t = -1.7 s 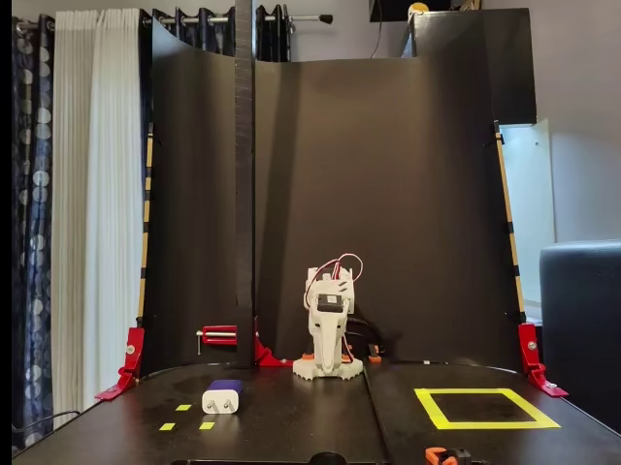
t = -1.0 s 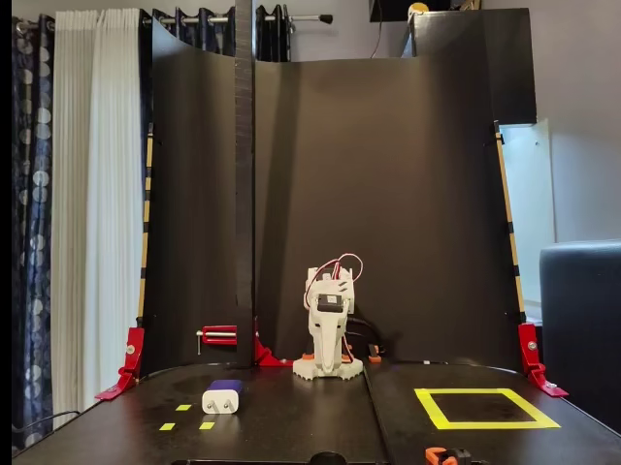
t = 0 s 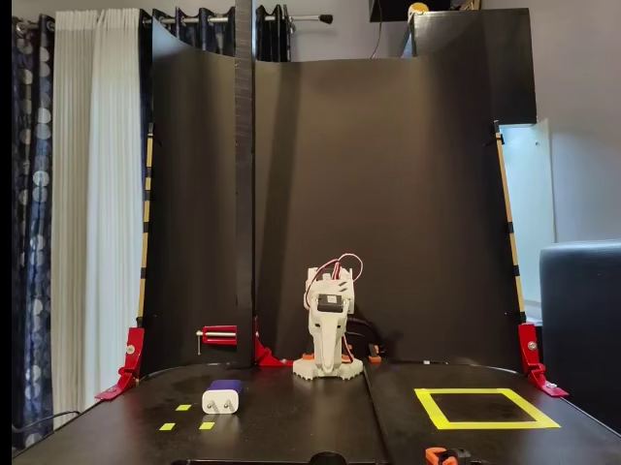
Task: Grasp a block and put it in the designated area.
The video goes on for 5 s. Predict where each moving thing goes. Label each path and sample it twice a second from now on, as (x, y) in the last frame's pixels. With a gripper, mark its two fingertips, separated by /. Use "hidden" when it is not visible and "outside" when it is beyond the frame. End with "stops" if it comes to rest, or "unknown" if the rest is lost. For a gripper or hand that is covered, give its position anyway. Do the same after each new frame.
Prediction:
gripper: (330, 375)/(330, 375) (330, 375)/(330, 375) (325, 374)/(325, 374) (303, 325)/(303, 325) (289, 324)/(289, 324) (279, 330)/(279, 330) (250, 345)/(250, 345) (213, 362)/(214, 362) (202, 366)/(204, 366) (201, 367)/(249, 370) (202, 389)/(254, 388)

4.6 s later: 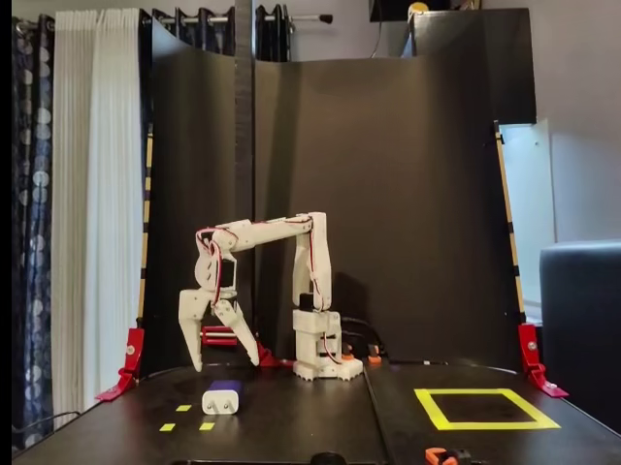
blue and white plug adapter: (222, 397) (222, 397) (221, 397) (220, 394) (221, 381) (231, 363) (260, 365) (335, 375) (401, 383) (428, 387) (455, 391)
gripper: (201, 368)/(251, 370) (201, 394)/(252, 393) (202, 405)/(248, 403) (203, 406)/(237, 404) (205, 394)/(238, 393) (216, 365)/(249, 365) (244, 372)/(278, 374) (322, 386)/(359, 386) (391, 395)/(429, 396) (442, 391)/(478, 390) (455, 394)/(489, 394)

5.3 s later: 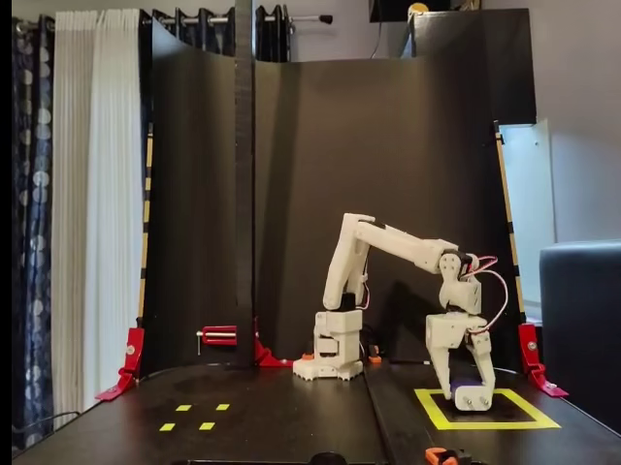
gripper: (453, 401)/(487, 402) (454, 406)/(488, 407) (450, 401)/(508, 404) (454, 366)/(515, 365) (452, 362)/(473, 361) (442, 346)/(442, 346) (394, 299)/(395, 299) (349, 278)/(349, 277) (323, 275)/(323, 275) (324, 284)/(324, 284) (324, 298)/(324, 298)

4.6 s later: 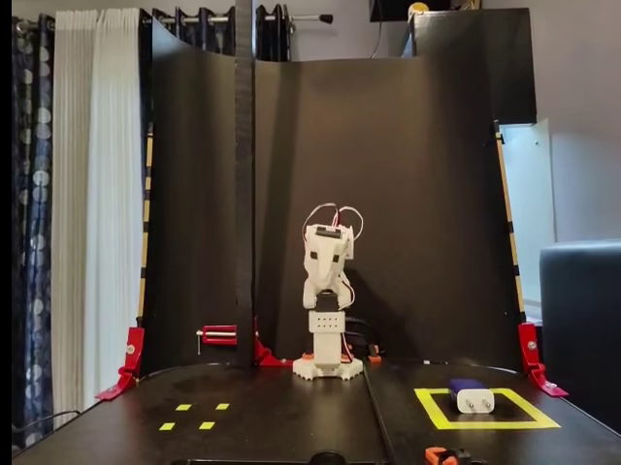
gripper: (325, 287)/(325, 287) (324, 302)/(324, 302) (325, 332)/(325, 332) (333, 354)/(333, 354) (334, 374)/(334, 374) stops

